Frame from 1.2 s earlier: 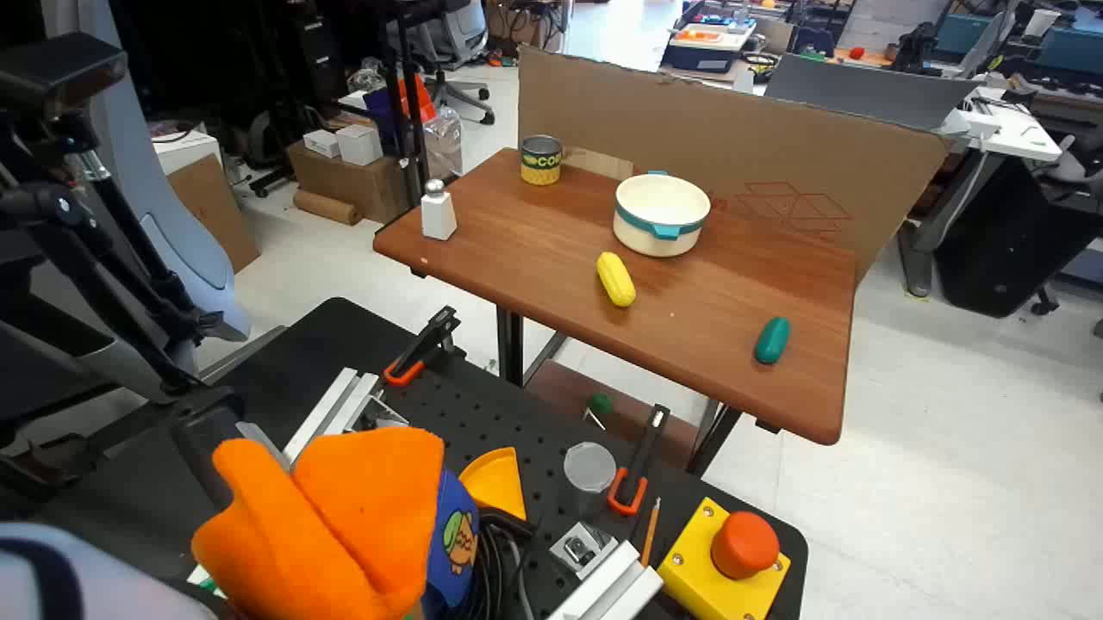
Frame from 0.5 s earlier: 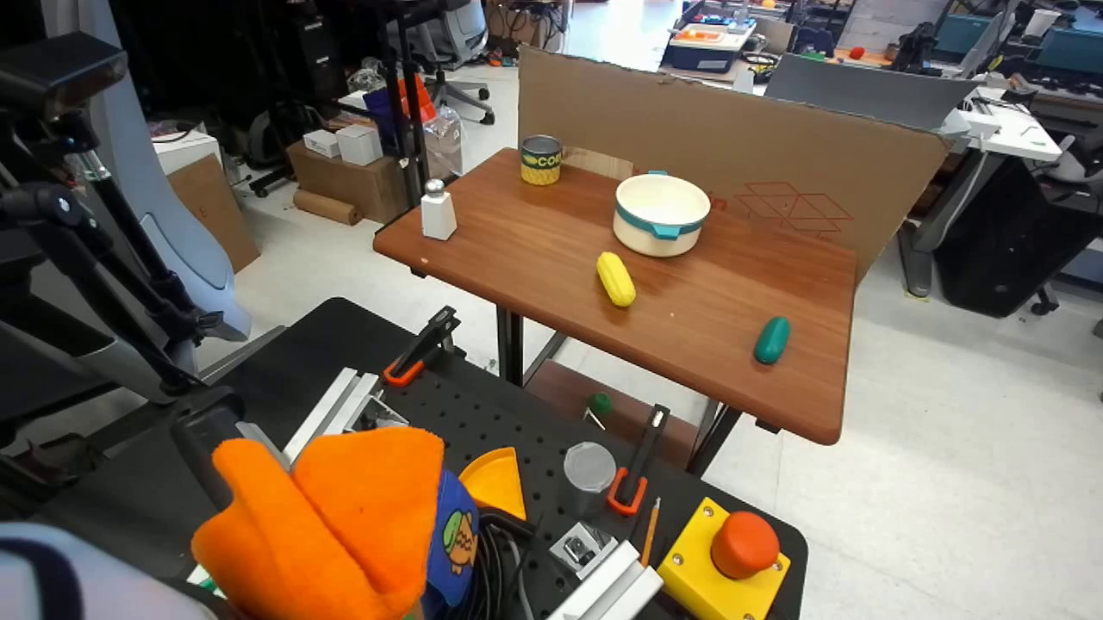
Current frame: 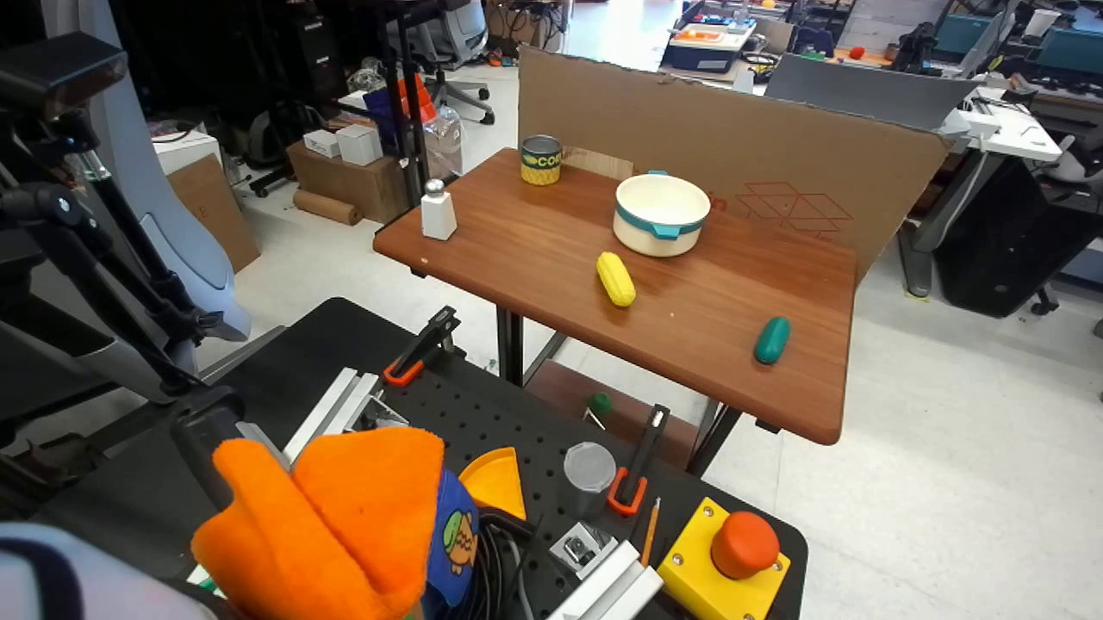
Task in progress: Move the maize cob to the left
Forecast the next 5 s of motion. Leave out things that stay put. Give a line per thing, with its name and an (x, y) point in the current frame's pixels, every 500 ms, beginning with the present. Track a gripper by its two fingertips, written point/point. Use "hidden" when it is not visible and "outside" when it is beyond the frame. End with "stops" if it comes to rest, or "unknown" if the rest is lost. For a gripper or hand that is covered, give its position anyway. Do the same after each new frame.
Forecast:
yellow maize cob: (615, 279) (615, 279) (615, 279) (615, 279) (615, 279) (615, 279) (615, 279) (615, 279) (609, 276) (590, 267) (519, 261)
gripper: outside/(468, 4) outside/(498, 10) (689, 97)/(576, 95) (697, 164)/(602, 156) (687, 224)/(605, 215) (679, 264)/(603, 257) (667, 285)/(594, 279) (639, 300)/(583, 296) (646, 304)/(613, 303) (610, 287)/(578, 288) (528, 276)/(497, 278)

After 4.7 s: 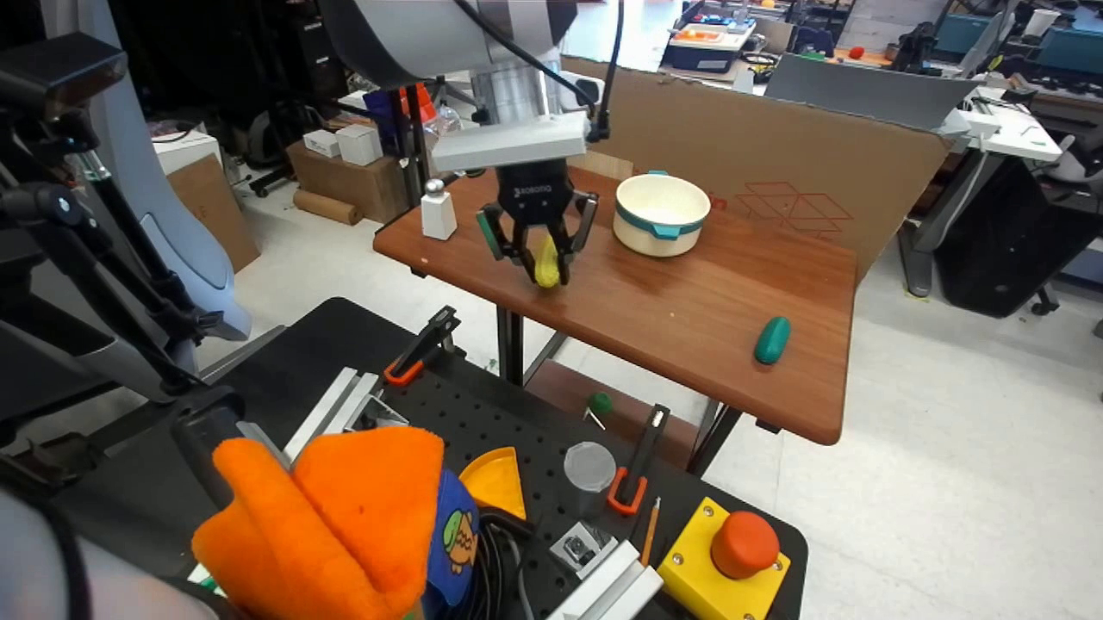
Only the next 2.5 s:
yellow maize cob: (548, 260) (507, 262) (510, 270) (516, 273) (521, 275) (526, 277)
gripper: (570, 279)/(538, 281) (527, 278)/(497, 280) (530, 288)/(500, 288) (539, 286)/(495, 285) (549, 282)/(486, 279) (531, 290)/(473, 277)

